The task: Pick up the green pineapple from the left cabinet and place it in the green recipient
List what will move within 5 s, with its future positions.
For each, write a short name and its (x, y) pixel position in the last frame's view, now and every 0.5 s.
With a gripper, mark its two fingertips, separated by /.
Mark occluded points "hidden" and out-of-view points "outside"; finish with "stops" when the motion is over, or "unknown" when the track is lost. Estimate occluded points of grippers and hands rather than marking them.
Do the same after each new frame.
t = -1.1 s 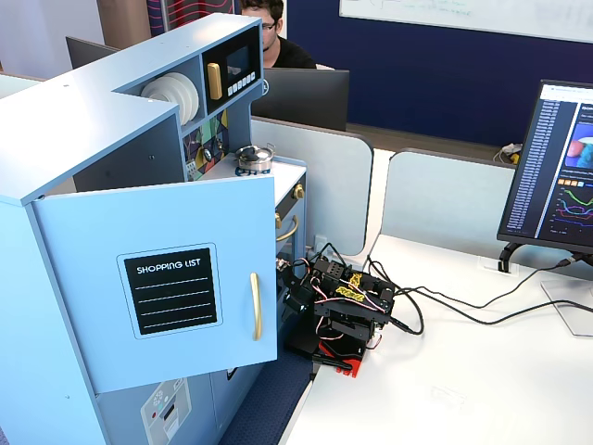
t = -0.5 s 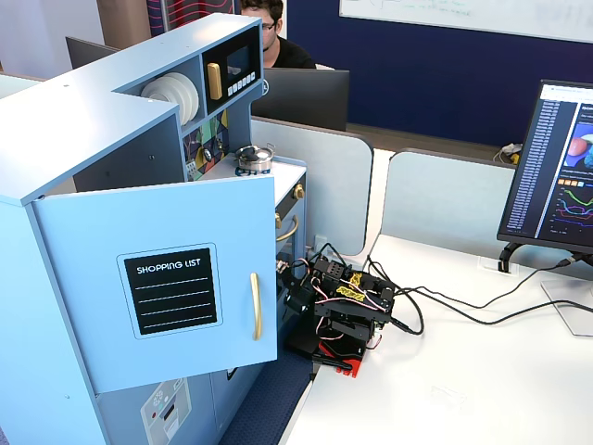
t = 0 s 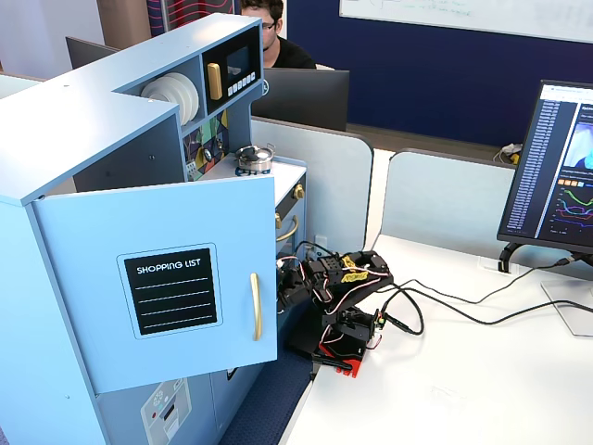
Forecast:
black robot gripper: (232, 304)/(231, 310) (212, 287)/(209, 301) (193, 271)/(187, 292) (181, 273)/(175, 295) (170, 274)/(164, 295) (164, 276)/(160, 290) (174, 267)/(170, 281) (214, 240)/(210, 254) (210, 209)/(204, 221) (206, 177)/(199, 187) (205, 175)/(196, 187)

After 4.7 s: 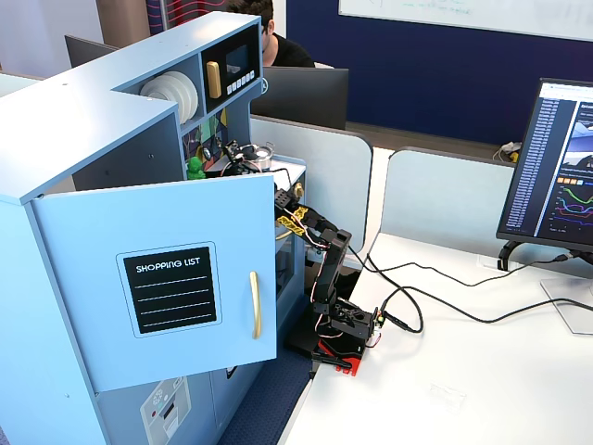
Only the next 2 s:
black robot gripper: (200, 172)/(193, 182) (208, 177)/(198, 190) (218, 193)/(207, 208) (233, 251)/(227, 260) (245, 297)/(243, 302)

